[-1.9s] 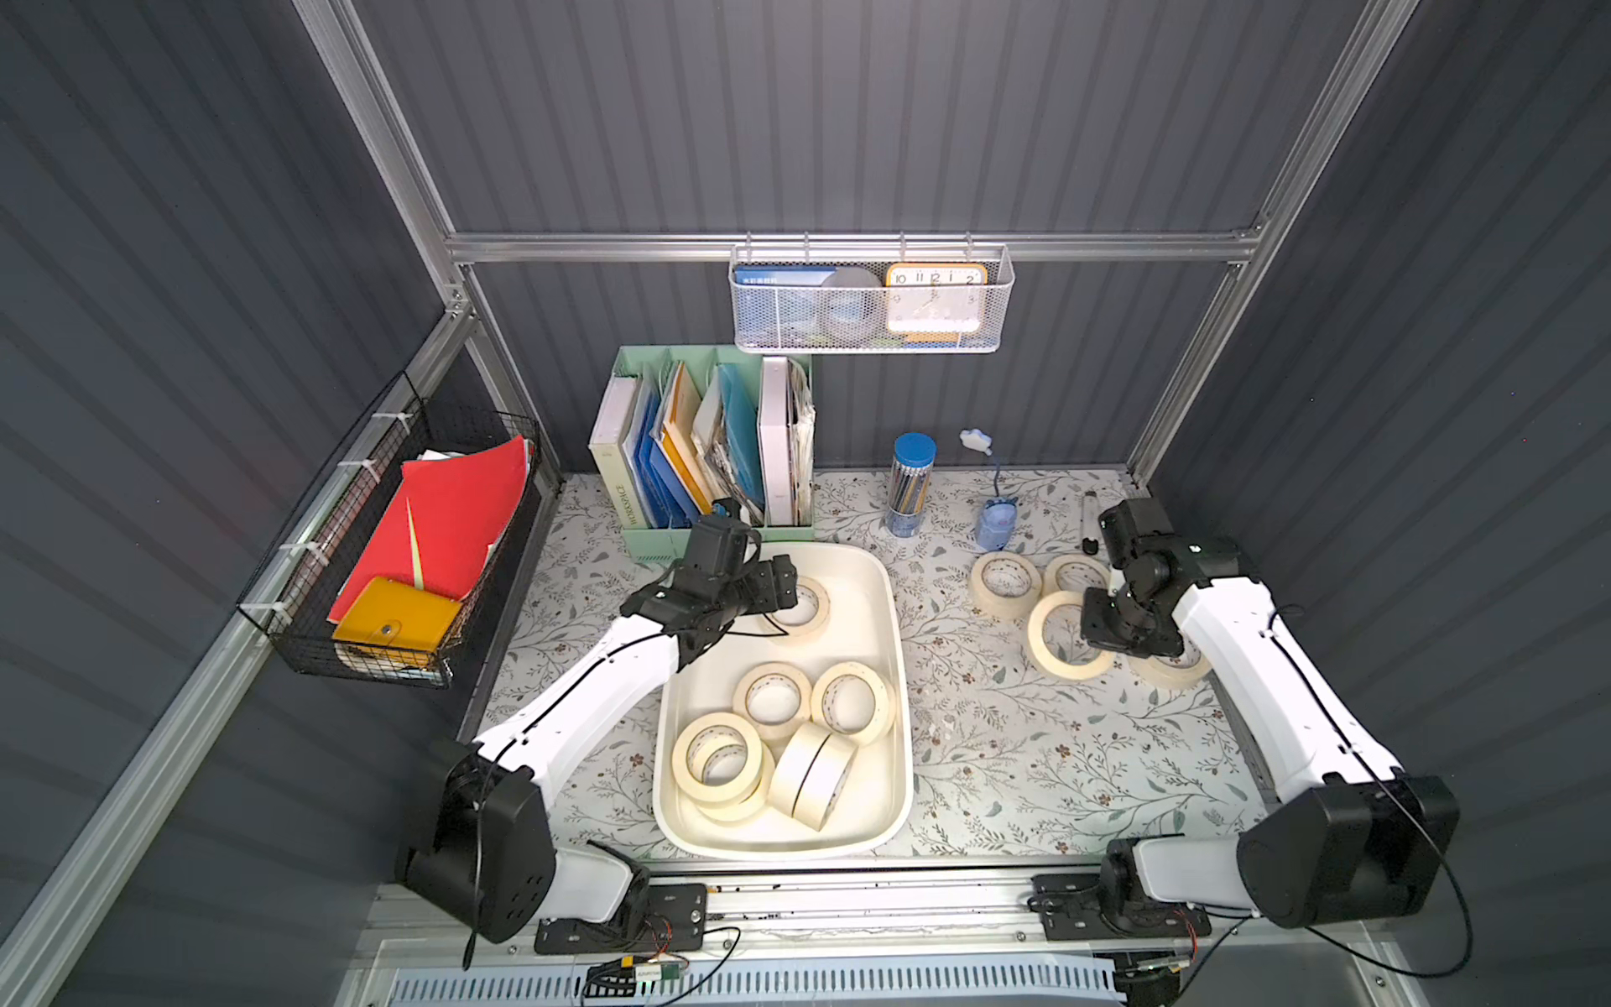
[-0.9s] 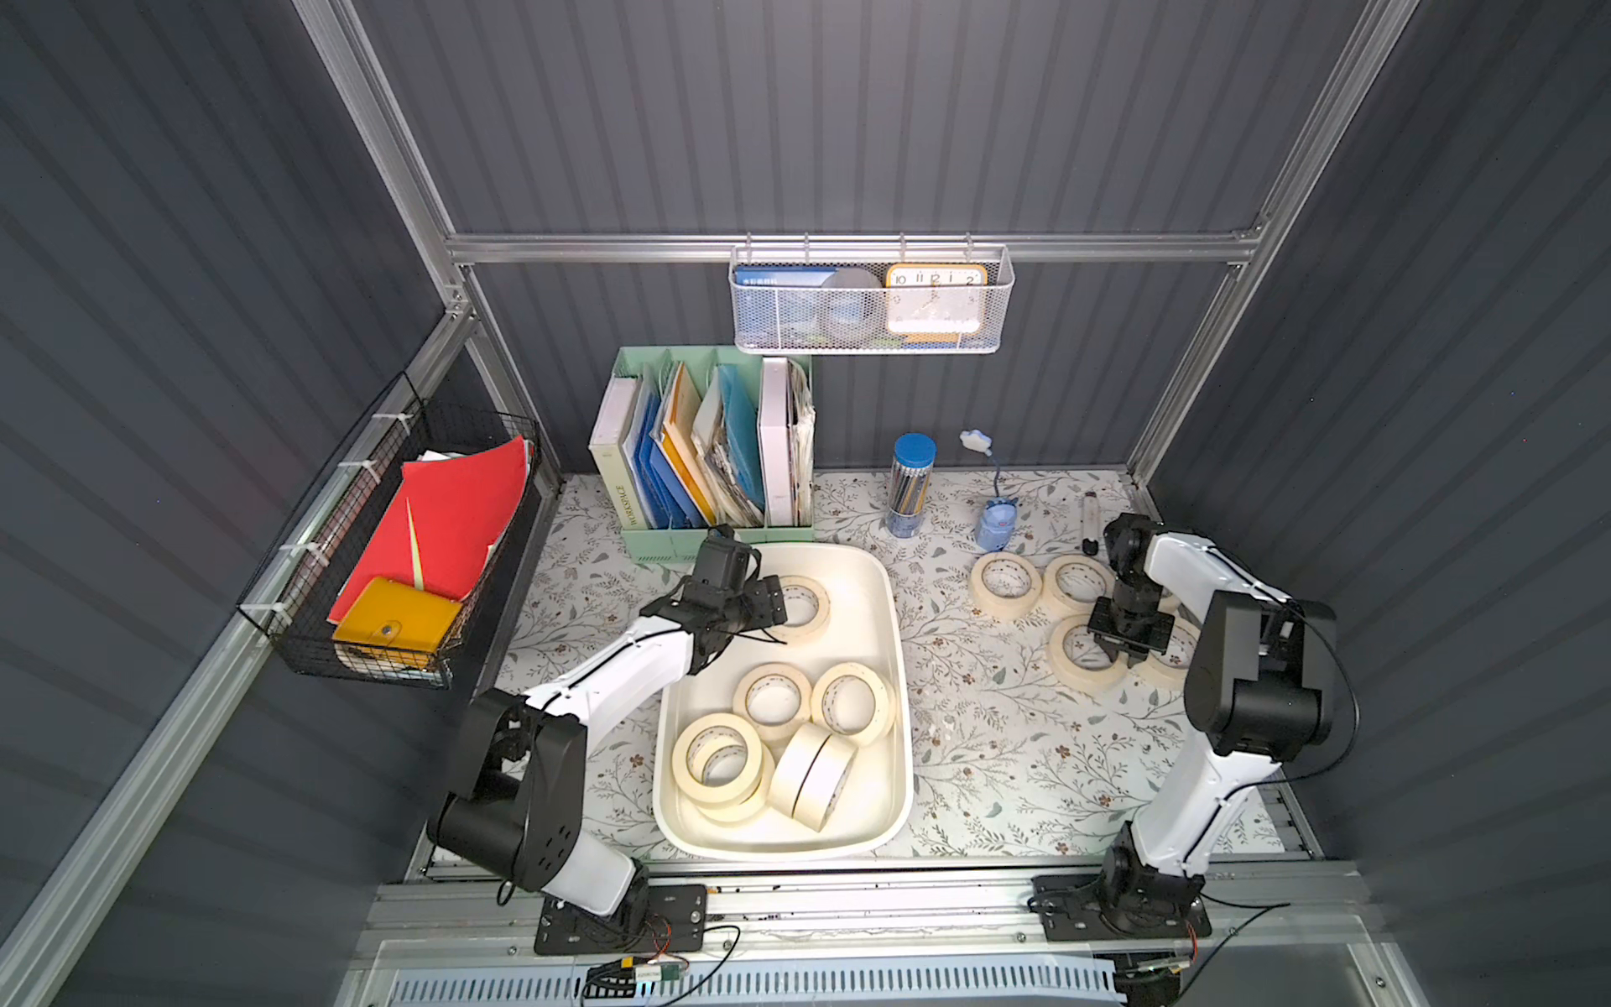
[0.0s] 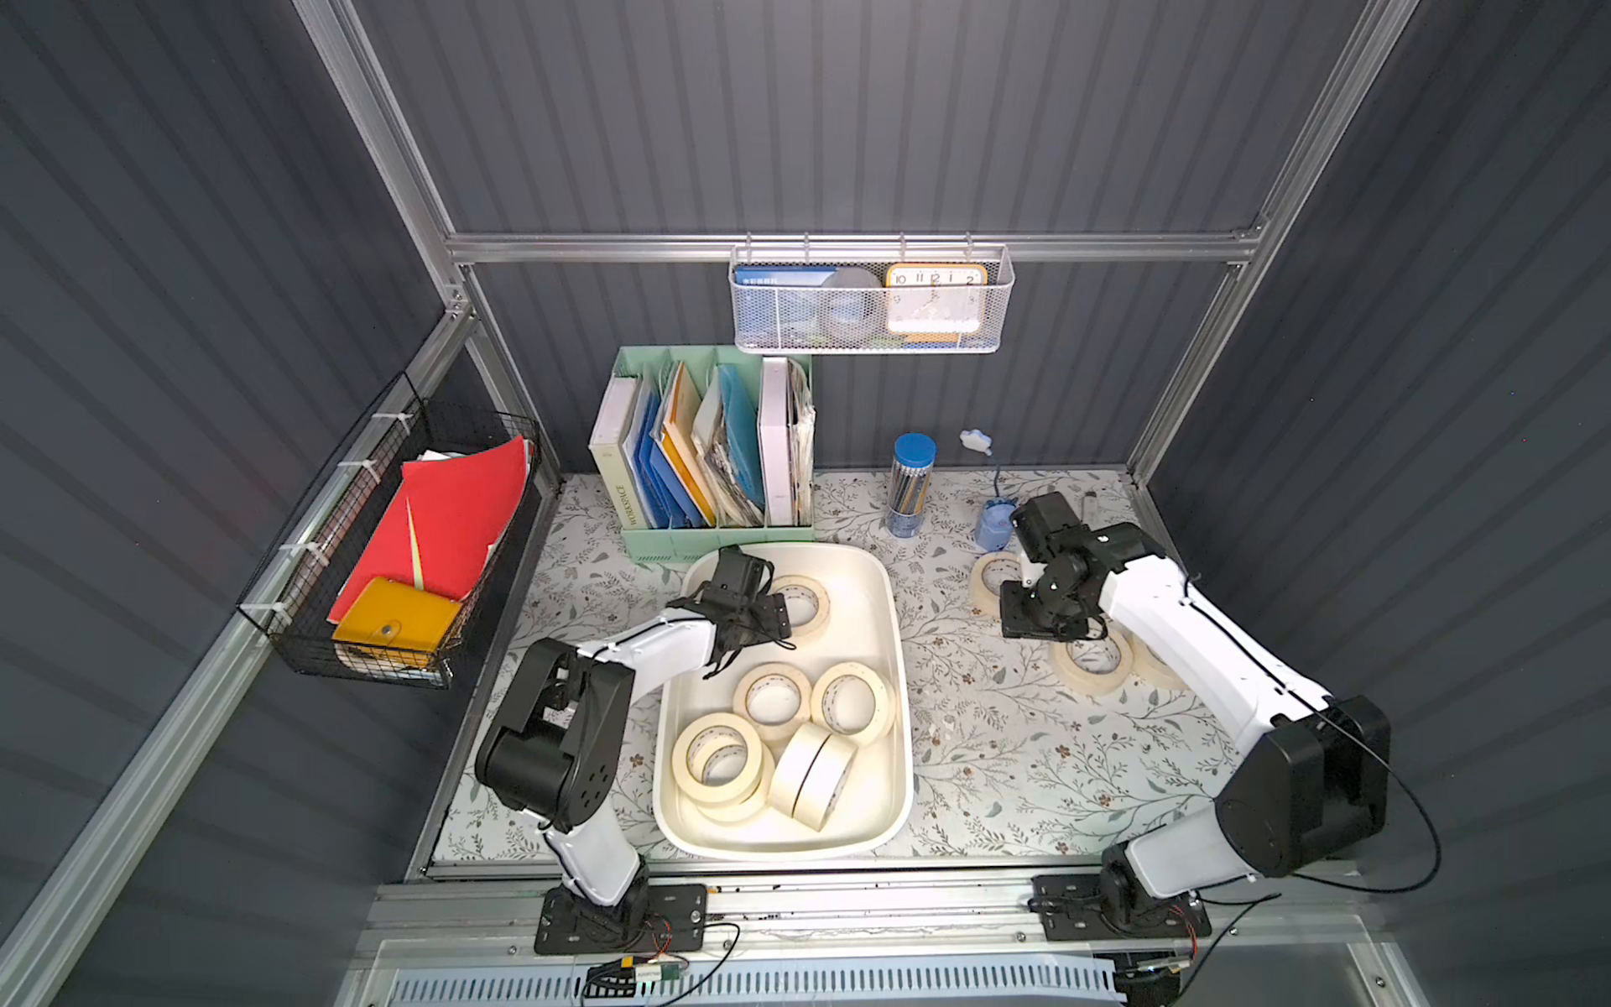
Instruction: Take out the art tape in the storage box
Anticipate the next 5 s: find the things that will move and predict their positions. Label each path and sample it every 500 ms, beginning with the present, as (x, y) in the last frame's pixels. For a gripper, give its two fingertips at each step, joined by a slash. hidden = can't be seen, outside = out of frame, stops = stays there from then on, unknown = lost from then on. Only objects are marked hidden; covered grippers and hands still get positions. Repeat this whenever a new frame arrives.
cream masking tape roll: (796, 607) (796, 607) (787, 599) (814, 602) (824, 603) (872, 585) (969, 616) (1003, 643) stops
left gripper: (783, 607)/(788, 634) (780, 609)/(785, 624) (774, 607)/(779, 622) (798, 609)/(803, 627) (804, 610)/(809, 629) (824, 581)/(821, 624) (824, 587)/(819, 635) (817, 606)/(812, 652) (818, 612)/(813, 658) (825, 613)/(819, 660) (835, 627)/(825, 671)
right gripper: (1004, 599)/(1007, 637) (941, 617)/(946, 660) (900, 590)/(905, 633) (845, 567)/(850, 609) (837, 578)/(839, 608) (889, 568)/(891, 592) (983, 597)/(988, 620) (1015, 624)/(1022, 645) (1016, 629)/(1025, 651) (1023, 613)/(1032, 641) (1021, 600)/(1025, 638)

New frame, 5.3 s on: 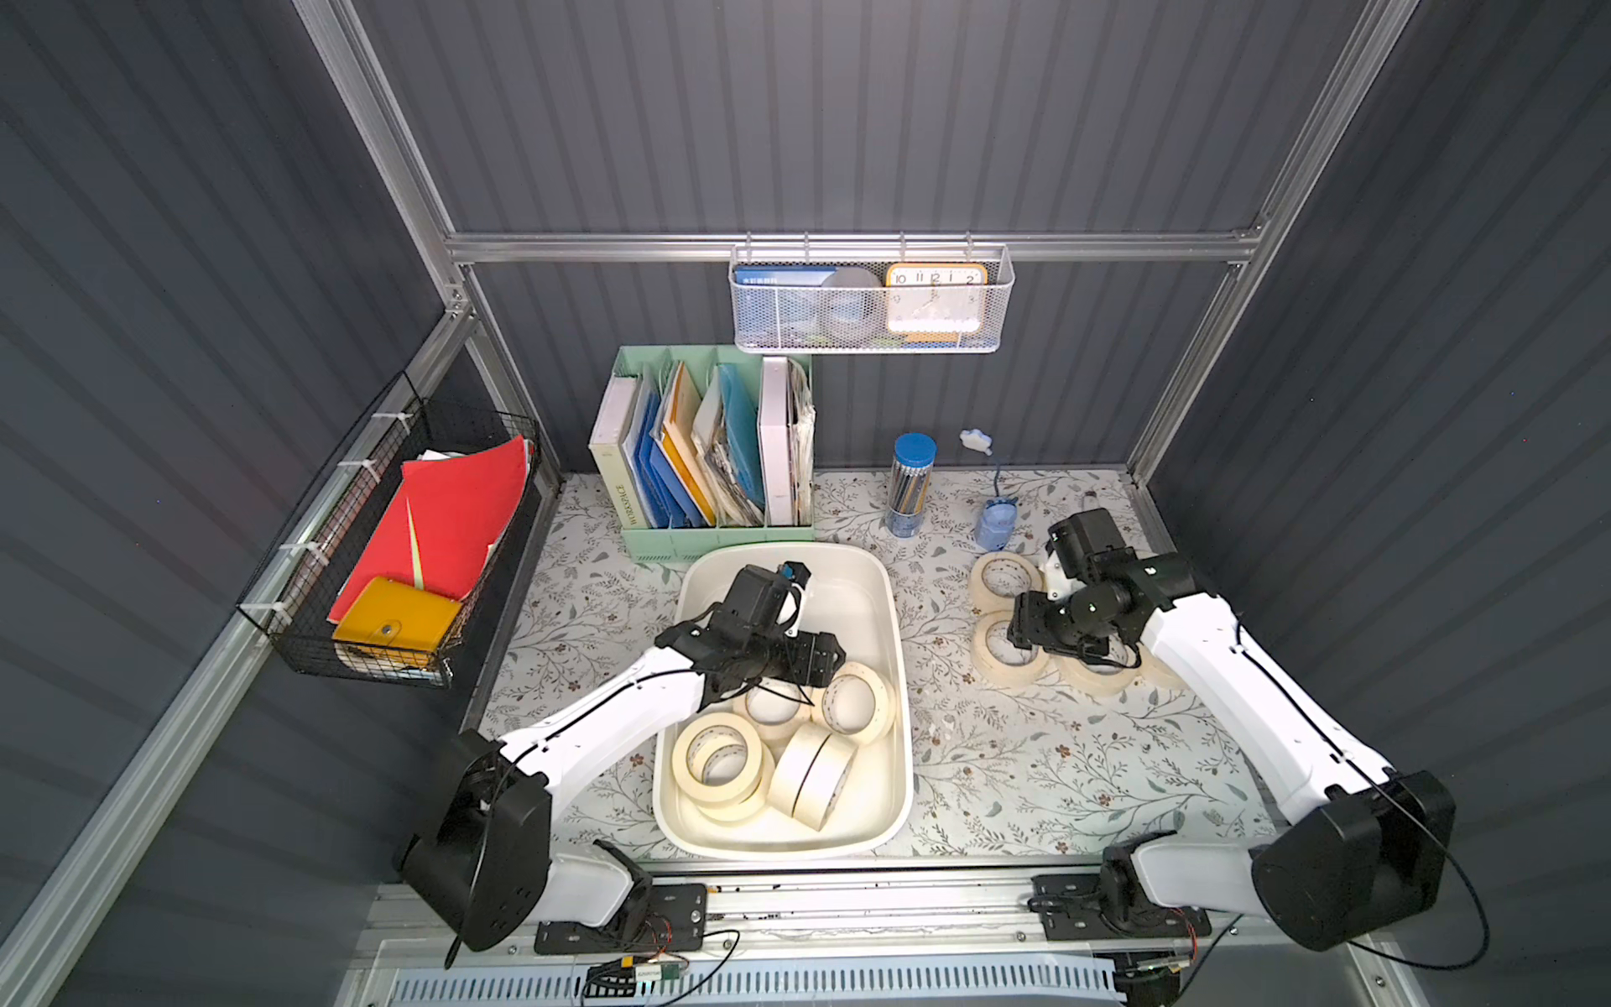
cream masking tape roll: (851, 700) (851, 700) (851, 700) (845, 673) (837, 640) (832, 624) (835, 625) (891, 627) (1029, 664) (1139, 713) (1181, 728)
left gripper: (841, 642)/(828, 685) (846, 668)/(831, 702) (843, 681)/(831, 704) (832, 661)/(823, 682) (821, 634)/(813, 656) (815, 619)/(808, 643) (824, 611)/(816, 646) (830, 600)/(820, 650) (824, 609)/(812, 661) (829, 622)/(815, 672) (831, 629)/(815, 677)
right gripper: (1014, 607)/(1014, 647) (1014, 608)/(1014, 648) (1006, 613)/(1006, 655) (958, 605)/(959, 648) (903, 593)/(905, 636) (861, 587)/(864, 629) (848, 593)/(853, 628) (904, 611)/(909, 635) (1044, 653)/(1050, 675) (1151, 701)/(1158, 723) (1196, 715)/(1203, 738)

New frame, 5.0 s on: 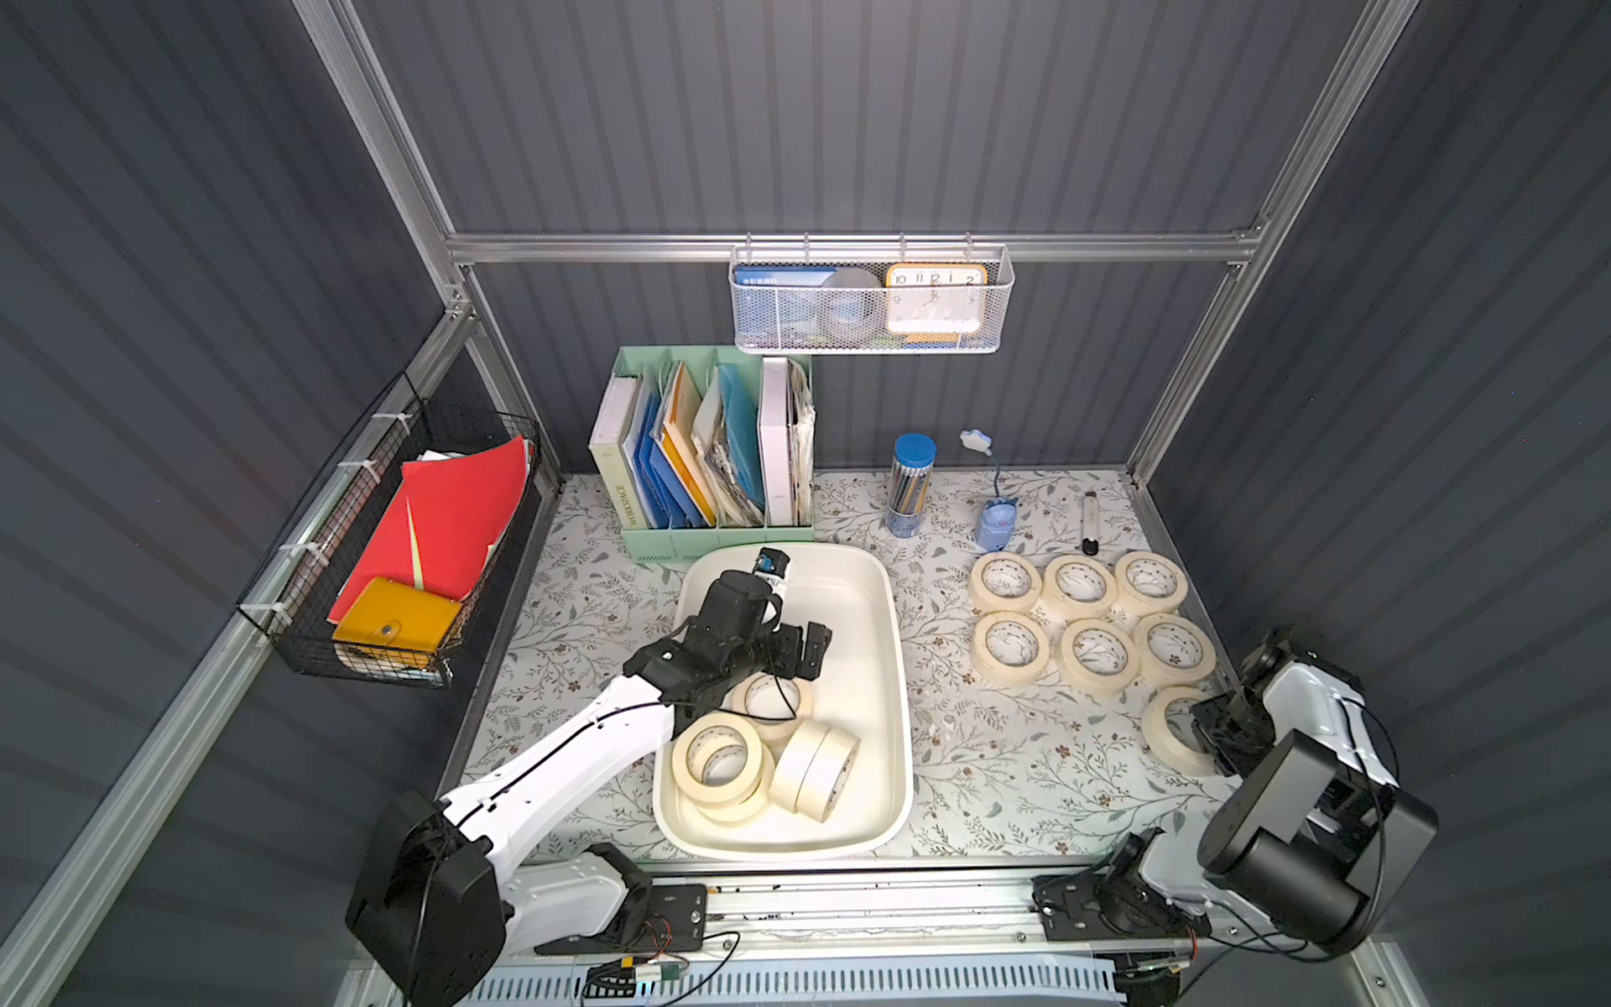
cream masking tape roll: (773, 697) (773, 697) (773, 697) (773, 697) (774, 697) (778, 697) (780, 696) (789, 666) (808, 629) (806, 629) (824, 628)
left gripper: (831, 629)/(815, 677) (826, 630)/(813, 681) (818, 633)/(806, 683) (808, 653)/(798, 703) (795, 672)/(788, 718) (775, 663)/(772, 700) (770, 677)/(768, 704) (782, 656)/(776, 679) (803, 619)/(795, 642) (801, 618)/(794, 642) (812, 598)/(809, 644)
right gripper: (1196, 715)/(1203, 738) (1190, 712)/(1202, 740) (1165, 684)/(1185, 721) (1081, 638)/(1094, 679) (1009, 621)/(1005, 663) (997, 624)/(997, 665) (998, 624)/(998, 664) (935, 609)/(936, 653) (826, 587)/(828, 632) (827, 588)/(832, 627) (844, 601)/(849, 626)

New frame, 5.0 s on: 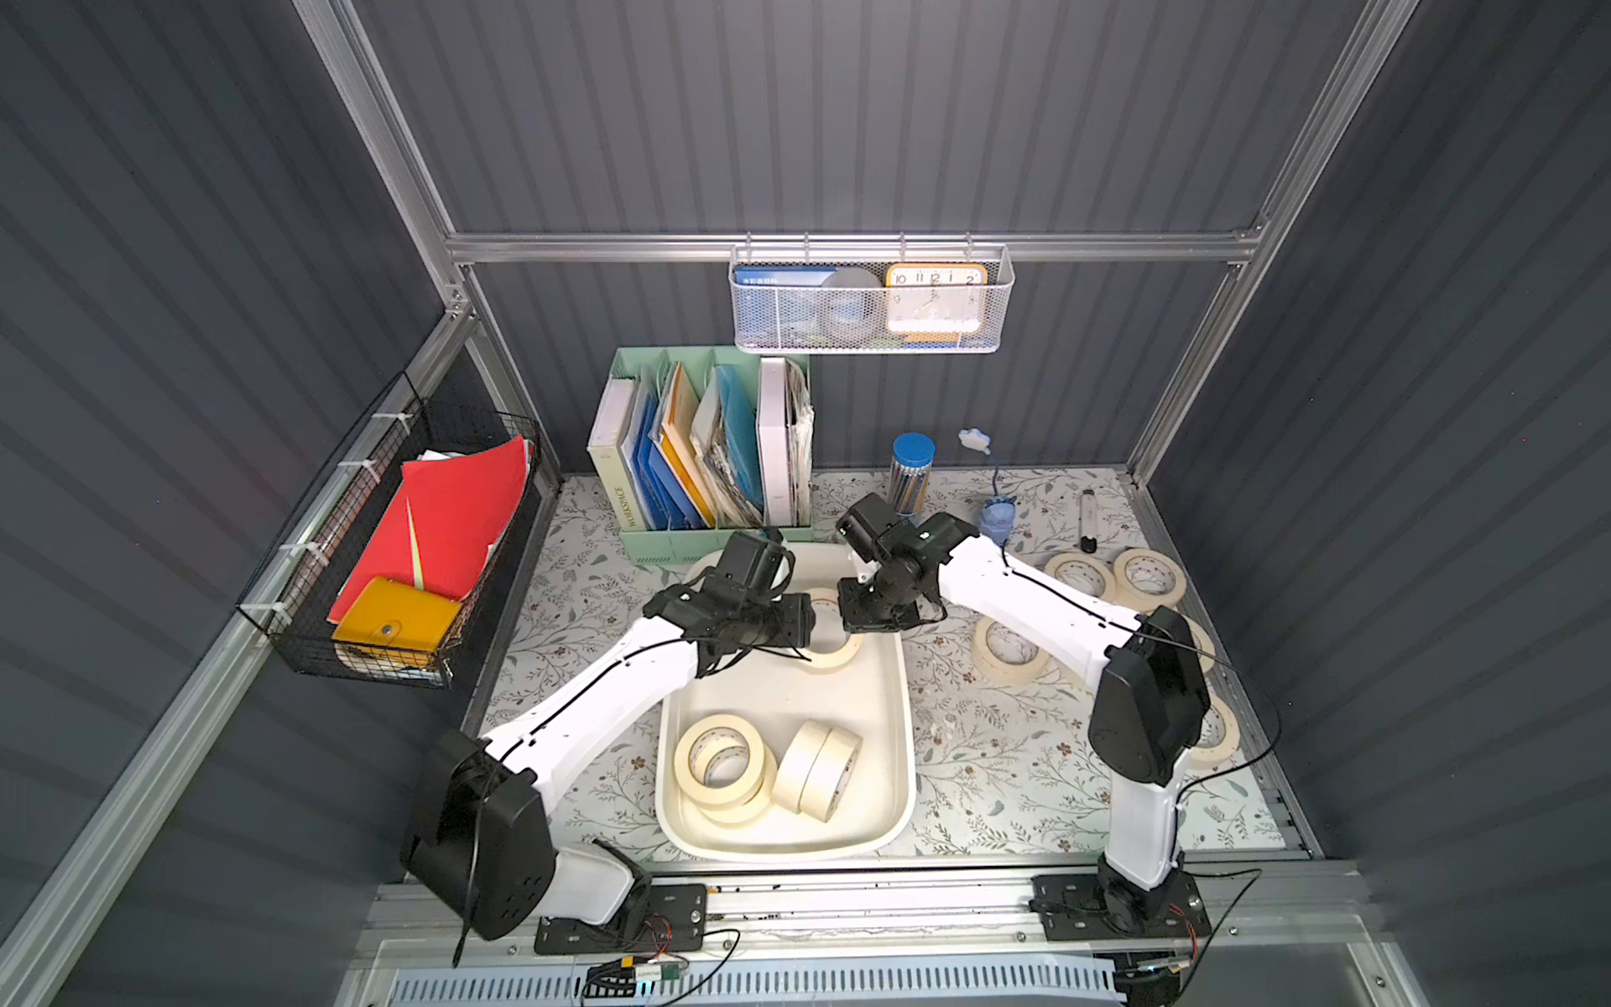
cream masking tape roll: (821, 629) (915, 631) (1046, 689) (1078, 725) (1096, 723) stops
cream masking tape roll: (803, 763) (803, 763) (803, 763) (803, 763) (803, 763) (803, 763) (803, 763) (803, 763) (807, 756) (816, 745) (827, 734)
cream masking tape roll: (828, 773) (828, 773) (828, 773) (828, 773) (828, 773) (828, 773) (828, 773) (828, 773) (834, 768) (844, 757) (852, 748)
left gripper: (810, 599)/(808, 644) (822, 589)/(817, 641) (821, 603)/(815, 654) (823, 613)/(815, 663) (824, 614)/(815, 665) (830, 628)/(818, 678) (826, 673)/(814, 723) (820, 708)/(807, 754) (826, 713)/(812, 749) (841, 675)/(830, 714) (845, 668)/(835, 713)
right gripper: (841, 602)/(846, 627) (935, 613)/(938, 636) (1066, 676)/(1067, 699) (1093, 713)/(1099, 736) (1106, 706)/(1120, 734) (1058, 656)/(1066, 695) (992, 618)/(991, 663) (979, 619)/(979, 665) stops

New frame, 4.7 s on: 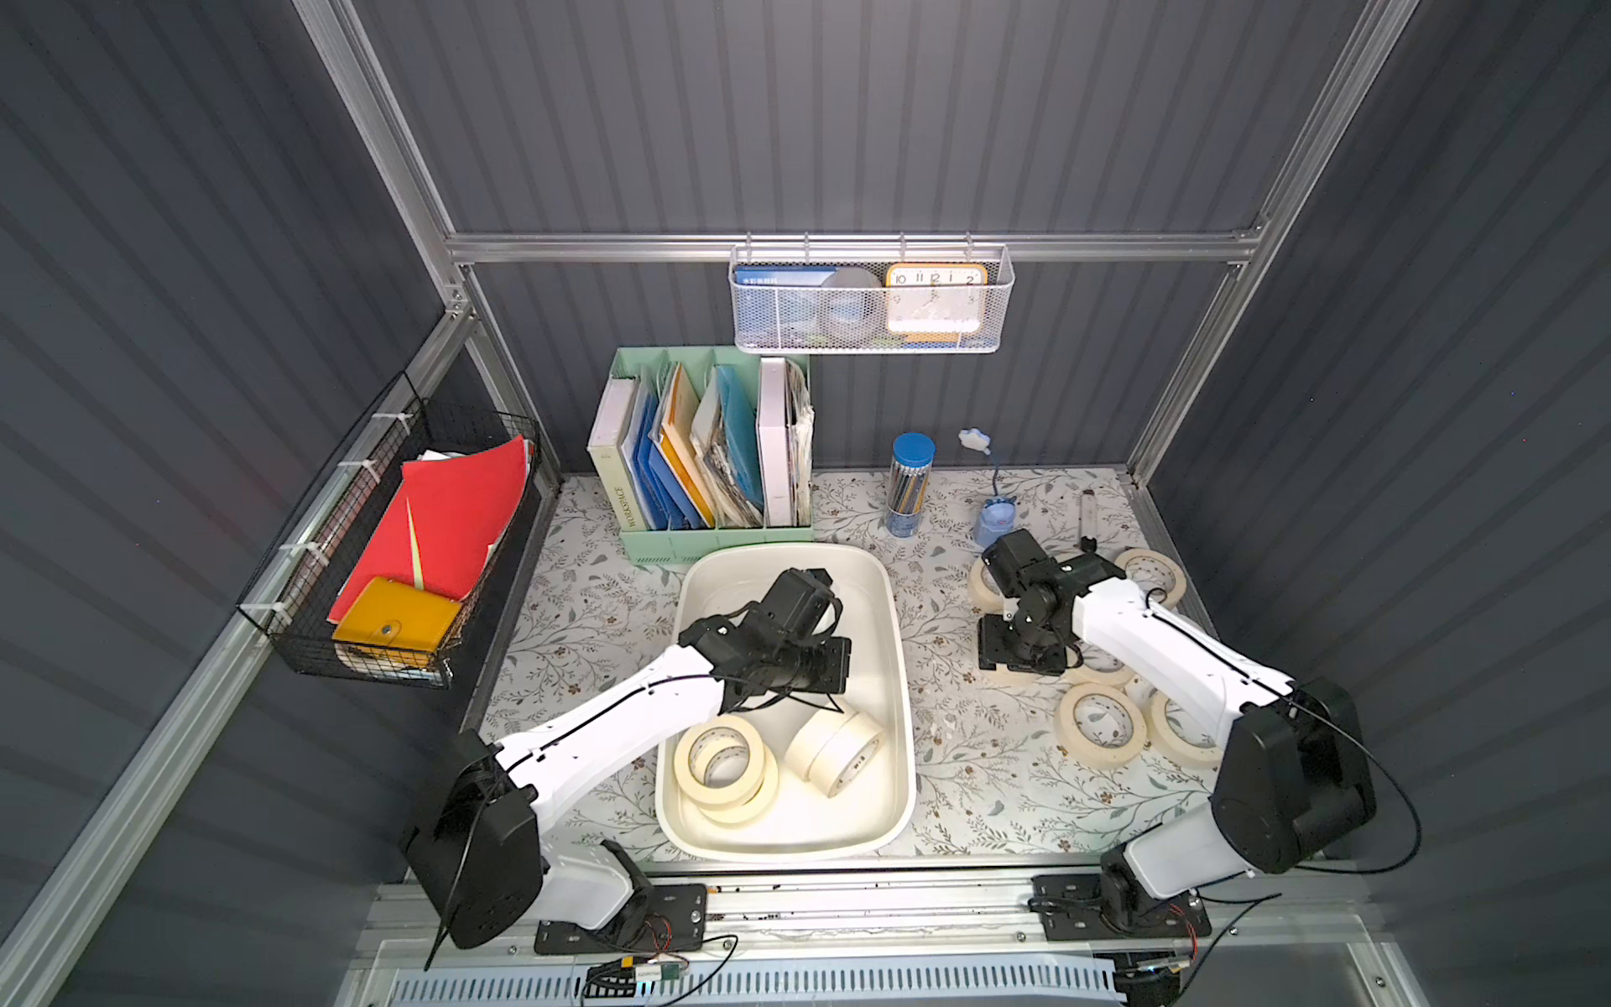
cream masking tape roll: (821, 740) (833, 729) (843, 720) (836, 701) (818, 674) (810, 667) (806, 660) (808, 613) (817, 619) (857, 610) (899, 599)
left gripper: (848, 647)/(841, 692) (841, 686)/(830, 731) (837, 711)/(823, 757) (825, 667)/(818, 712) (798, 642)/(795, 687) (810, 650)/(805, 685) (801, 652)/(796, 675) (801, 612)/(796, 635) (810, 616)/(805, 641) (819, 597)/(808, 640) (828, 577)/(810, 637)
right gripper: (982, 624)/(982, 670) (980, 626)/(982, 671) (979, 627)/(982, 672) (979, 629)/(982, 674) (979, 629)/(982, 675) (979, 629)/(982, 675) (925, 625)/(932, 672) (846, 608)/(851, 656) (834, 593)/(839, 633) (873, 589)/(878, 622) (916, 587)/(921, 612)

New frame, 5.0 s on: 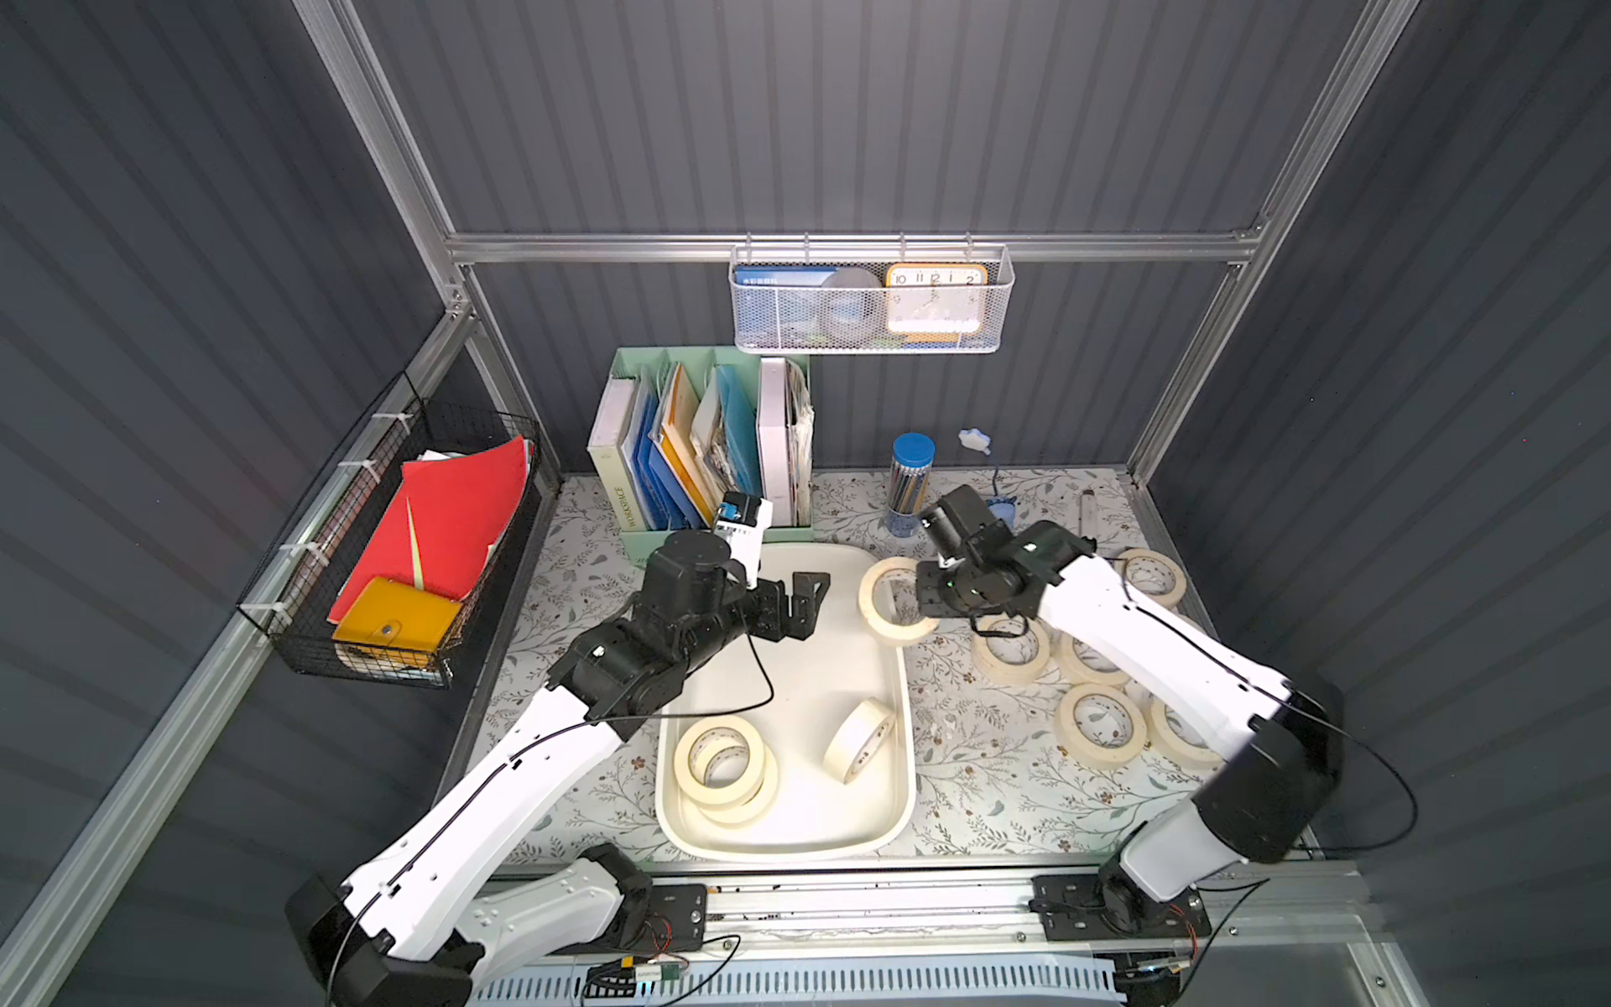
cream masking tape roll: (899, 599) (966, 681) (1007, 729) (1013, 726) stops
cream masking tape roll: (861, 738) (861, 738) (861, 738) (861, 738) (861, 738) (861, 738) (861, 738) (859, 736) (842, 679) (847, 640) (859, 629)
left gripper: (828, 577)/(810, 637) (842, 616)/(825, 670) (850, 642)/(832, 693) (848, 647)/(831, 697) (850, 647)/(834, 697) (875, 685)/(853, 731) (882, 722)/(854, 763) (869, 728)/(847, 760) (845, 678)/(827, 713) (842, 641)/(820, 676) (849, 631)/(821, 666)
right gripper: (916, 587)/(921, 612) (981, 665)/(984, 689) (1018, 712)/(1022, 735) (1023, 712)/(1028, 735) (1037, 702)/(1039, 735) (1036, 661)/(1033, 701) (1031, 641)/(1025, 684) (1009, 635)/(1004, 678) (936, 623)/(934, 664) (874, 612)/(876, 650) (865, 614)/(873, 645)

